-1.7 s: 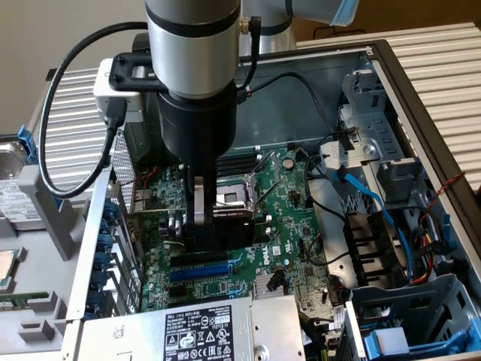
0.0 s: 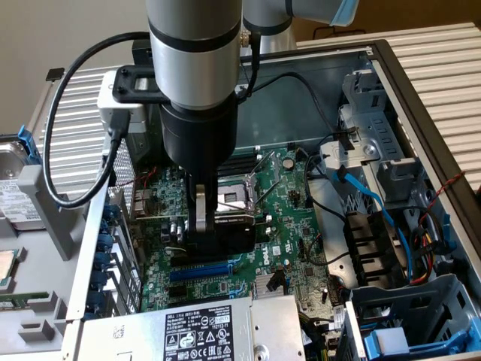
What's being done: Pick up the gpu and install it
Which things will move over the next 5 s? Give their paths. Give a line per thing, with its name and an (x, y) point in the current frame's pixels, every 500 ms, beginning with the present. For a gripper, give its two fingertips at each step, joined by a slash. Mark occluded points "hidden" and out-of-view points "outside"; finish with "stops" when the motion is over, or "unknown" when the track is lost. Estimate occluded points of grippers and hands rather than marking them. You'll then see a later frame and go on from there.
black graphics card: (195, 236) (197, 236) (198, 235) (198, 234) (198, 232) (198, 232) (199, 234) (195, 235) (191, 238) (189, 241) (189, 244)
gripper: (204, 246)/(204, 238) (207, 246)/(206, 238) (208, 245)/(207, 237) (208, 244)/(207, 235) (208, 242)/(207, 234) (208, 242)/(208, 234) (209, 244)/(208, 235) (204, 246)/(204, 237) (198, 248)/(198, 240) (197, 252)/(197, 243) (196, 254)/(196, 246)

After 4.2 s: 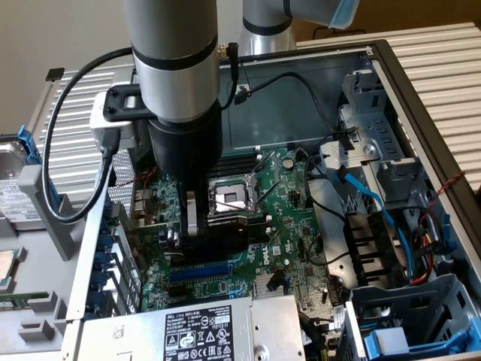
black graphics card: (190, 239) (189, 242) (189, 244) (189, 246) (188, 247) (188, 247) stops
gripper: (197, 250)/(197, 241) (196, 253)/(196, 245) (196, 255)/(196, 246) (195, 256)/(195, 248) (195, 257)/(195, 249) (194, 258)/(194, 250) stops

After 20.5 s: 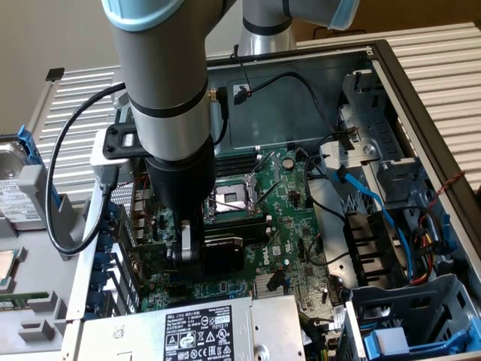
gripper: (191, 278)/(192, 253) (191, 283)/(193, 247) (190, 279)/(192, 243) (189, 272)/(191, 236) (188, 265)/(190, 230) (187, 262)/(189, 226) (187, 262)/(189, 226) (187, 262)/(189, 226) (187, 259)/(189, 229) (188, 254)/(189, 234) (188, 248)/(189, 239)

